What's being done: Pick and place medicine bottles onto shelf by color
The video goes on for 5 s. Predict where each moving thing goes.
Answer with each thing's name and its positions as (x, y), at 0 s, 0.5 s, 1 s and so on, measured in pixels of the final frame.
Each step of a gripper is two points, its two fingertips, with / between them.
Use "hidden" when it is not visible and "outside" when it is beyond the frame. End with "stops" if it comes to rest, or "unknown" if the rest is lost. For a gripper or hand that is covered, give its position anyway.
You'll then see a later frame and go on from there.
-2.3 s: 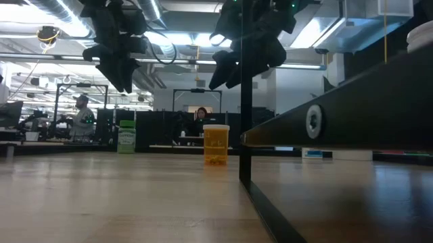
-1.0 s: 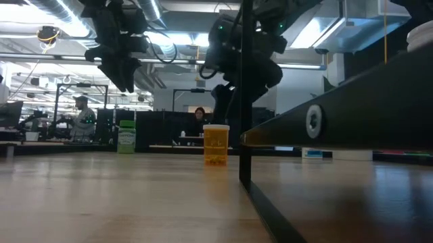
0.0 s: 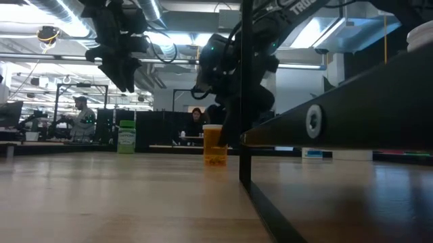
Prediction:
orange pill bottle: (215, 144) (214, 144) (213, 143) (202, 130) (200, 83) (199, 45) hidden hidden hidden hidden hidden
robot's left gripper: (133, 93)/(126, 92) (142, 83)/(134, 78) (141, 84)/(133, 78) (140, 82)/(133, 76) (139, 68)/(130, 58) (130, 49)/(118, 37) (119, 20)/(101, 2) outside outside outside outside
robot's right gripper: (221, 141)/(209, 145) (216, 140)/(206, 145) (213, 141)/(208, 145) (199, 130)/(201, 137) (190, 86)/(193, 96) (198, 30)/(198, 46) outside outside outside outside outside

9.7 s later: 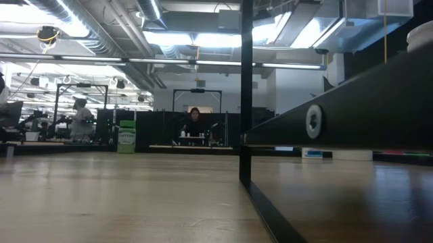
robot's left gripper: outside outside outside outside outside (147, 18)/(137, 1) (151, 52)/(150, 47) (150, 82)/(152, 78) (152, 88)/(156, 83) stops
robot's right gripper: outside outside outside outside outside outside outside (268, 36)/(279, 42) (300, 90)/(306, 91) (305, 117)/(308, 115) (304, 123)/(308, 120)

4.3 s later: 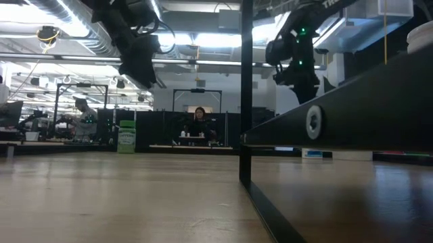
robot's right gripper: (303, 109)/(307, 108) (304, 120)/(308, 118) (306, 125)/(310, 123) (307, 125)/(313, 123) (309, 124)/(317, 123) (306, 128)/(314, 126) (308, 130)/(315, 127) (306, 130)/(315, 128) (307, 133)/(315, 131) (309, 134)/(315, 133) (301, 129)/(307, 127)

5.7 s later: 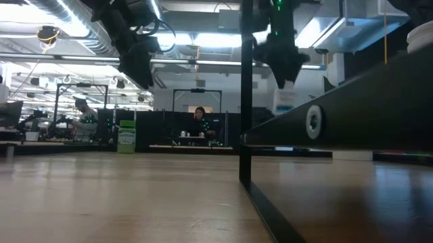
white bottle with blue label: (284, 101) (275, 73) (298, 44) (330, 15) (360, 6) (385, 7) (406, 14) (419, 19) stops
robot's left gripper: (149, 89)/(153, 86) (153, 87)/(157, 83) (170, 49)/(162, 36) (170, 39)/(159, 24) (170, 36)/(157, 21) (170, 36)/(157, 21) (170, 36)/(157, 21) (170, 36)/(157, 21) (170, 36)/(157, 21) (170, 36)/(157, 21) (169, 46)/(159, 31)
robot's right gripper: (282, 88)/(290, 89) (270, 57)/(282, 61) (291, 22)/(306, 32) outside outside outside outside outside outside outside outside

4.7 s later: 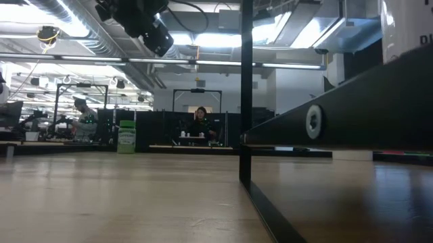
robot's left gripper: (169, 40)/(157, 25) (169, 60)/(163, 47) (148, 90)/(155, 86) (129, 95)/(137, 93) (124, 108)/(134, 107) (125, 109)/(136, 106) (124, 109)/(135, 107) (124, 109)/(135, 107) (123, 110)/(136, 107) (119, 110)/(137, 107) (120, 117)/(138, 116)
robot's right gripper: outside outside outside outside (249, 2)/(263, 9) (242, 7)/(256, 12) (237, 4)/(251, 13) outside/(250, 10) outside/(248, 8) stops

